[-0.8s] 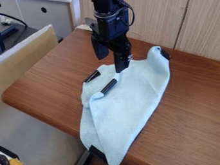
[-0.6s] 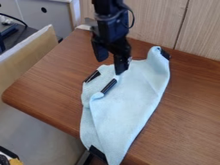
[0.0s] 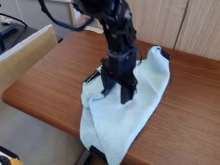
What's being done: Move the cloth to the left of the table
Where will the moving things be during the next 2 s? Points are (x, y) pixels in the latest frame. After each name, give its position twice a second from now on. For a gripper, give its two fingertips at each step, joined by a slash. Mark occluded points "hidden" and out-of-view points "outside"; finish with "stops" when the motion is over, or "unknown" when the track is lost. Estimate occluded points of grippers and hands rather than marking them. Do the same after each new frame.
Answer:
light blue cloth with black tape: (121, 101) (120, 98) (112, 87) (99, 70) (93, 67)
black robot gripper: (109, 88)/(125, 102) (109, 93)/(125, 106) (102, 80)/(119, 90) (86, 67)/(103, 73) (81, 64)/(98, 70)

